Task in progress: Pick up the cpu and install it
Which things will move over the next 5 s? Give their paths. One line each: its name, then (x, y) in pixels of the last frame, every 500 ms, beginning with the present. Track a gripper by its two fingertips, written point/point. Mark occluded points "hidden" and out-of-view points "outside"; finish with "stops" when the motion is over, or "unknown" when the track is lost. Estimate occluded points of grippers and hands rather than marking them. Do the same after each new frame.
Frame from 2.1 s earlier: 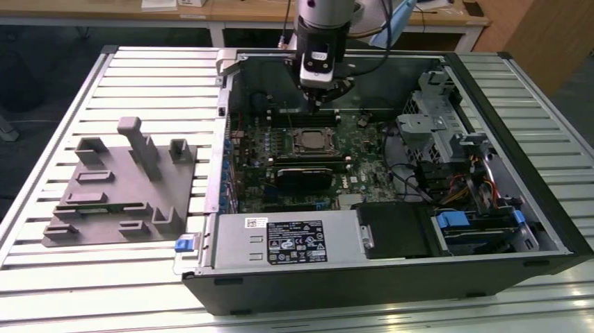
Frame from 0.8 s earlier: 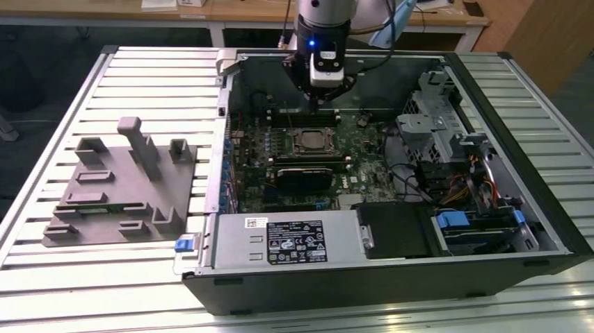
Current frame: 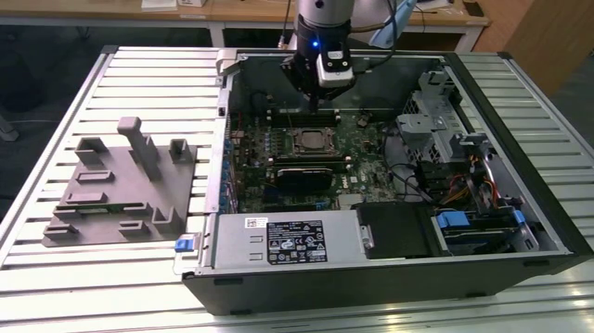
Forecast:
gripper: (314, 117)/(314, 116) (314, 117)/(314, 116) (314, 117)/(314, 117) (314, 117)/(313, 117) (313, 118)/(313, 118) (312, 119)/(311, 119) (302, 119)/(302, 119) (293, 119)/(293, 119) (287, 119)/(286, 119) (283, 119)/(283, 119) (282, 117)/(281, 117)

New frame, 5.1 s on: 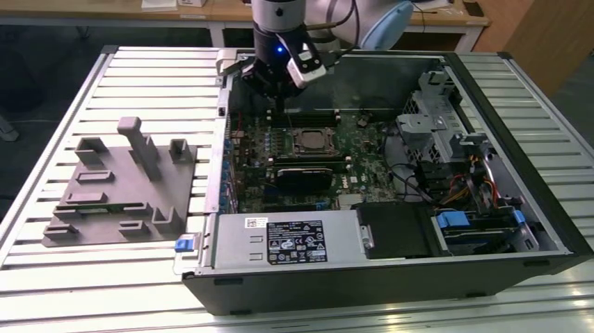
thin metal CPU socket lever: (290, 120) (290, 120) (291, 120) (299, 120) (309, 122) stops
gripper: (281, 116)/(281, 116) (280, 114)/(280, 114) (286, 113)/(286, 113) (297, 113)/(297, 113) (304, 114)/(303, 114) (304, 113)/(304, 113) (305, 116)/(304, 116) (308, 118)/(308, 118) (310, 120)/(310, 120) stops

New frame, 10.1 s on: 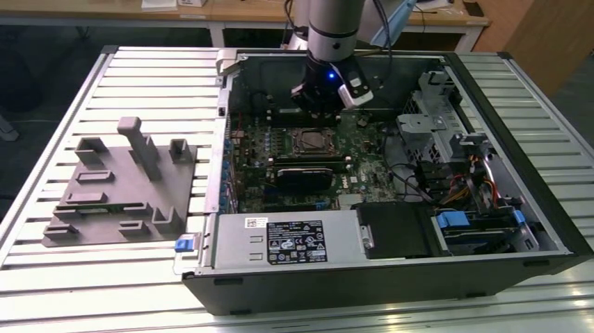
gripper: (320, 129)/(320, 129) (320, 129)/(320, 129) (320, 130)/(320, 130) (320, 131)/(320, 131) (321, 132)/(320, 132) (321, 127)/(321, 127) (322, 124)/(322, 124) (322, 122)/(322, 122) (324, 128)/(323, 128) (325, 136)/(325, 136) (326, 142)/(325, 142)

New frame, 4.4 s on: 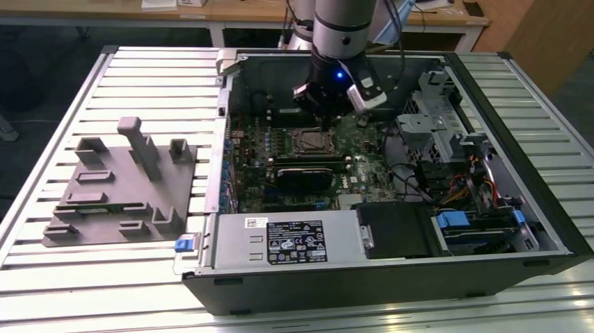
gripper: (325, 134)/(324, 134) (326, 141)/(325, 141) (323, 144)/(323, 144) (318, 146)/(317, 146) (312, 149)/(312, 149) (310, 151)/(309, 151) (309, 154)/(309, 154) (308, 155)/(308, 155) (307, 156)/(307, 156) (303, 155)/(303, 155) (301, 158)/(301, 158)

